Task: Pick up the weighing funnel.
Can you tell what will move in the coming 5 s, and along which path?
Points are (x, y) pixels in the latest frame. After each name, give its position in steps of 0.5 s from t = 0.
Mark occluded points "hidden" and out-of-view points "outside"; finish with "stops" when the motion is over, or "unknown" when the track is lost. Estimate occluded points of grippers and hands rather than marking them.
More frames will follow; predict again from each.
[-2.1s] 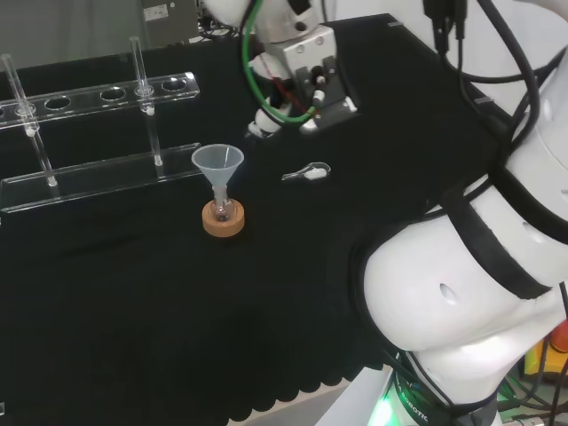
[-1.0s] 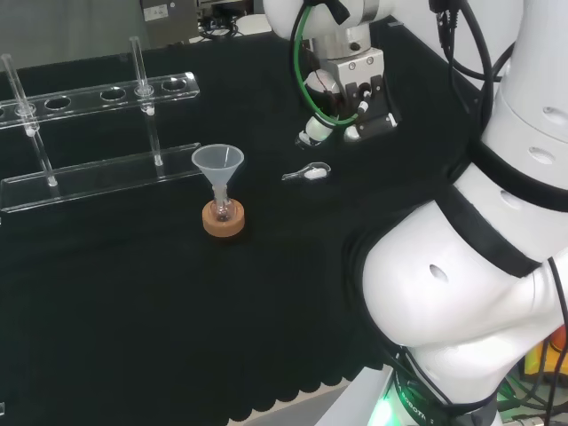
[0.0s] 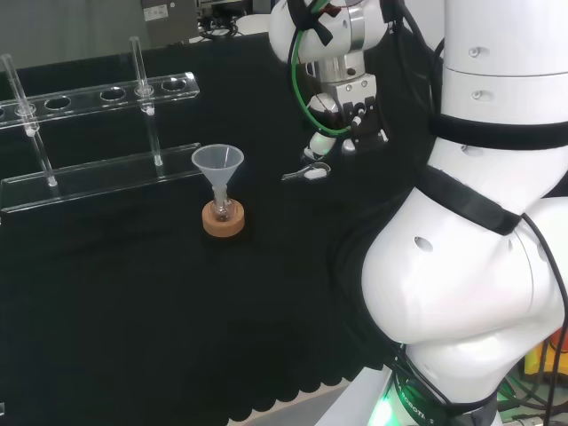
robot's hand: (315, 142) (317, 152) (322, 157) (314, 162) (311, 166) (311, 167) (313, 168) (315, 169) (315, 154) stops

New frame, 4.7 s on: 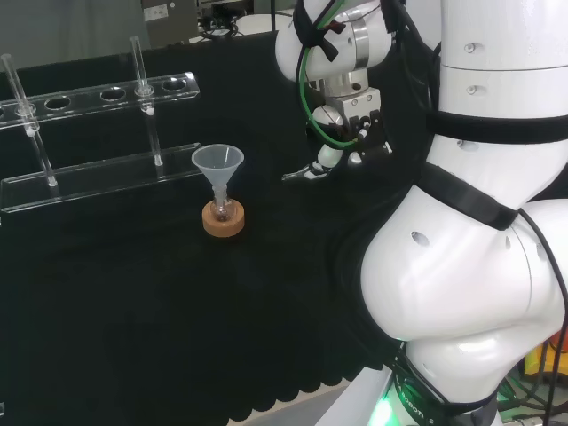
clear glass weighing funnel: (308, 172) (308, 172) (308, 172) (308, 172) (308, 172) (308, 172) (308, 173) (308, 173) (308, 173) (307, 170) (308, 159)
robot's hand: (314, 155) (314, 158) (314, 160) (313, 157) (310, 163) (309, 165) (310, 168) (313, 174) (315, 175) (315, 176) (318, 158)

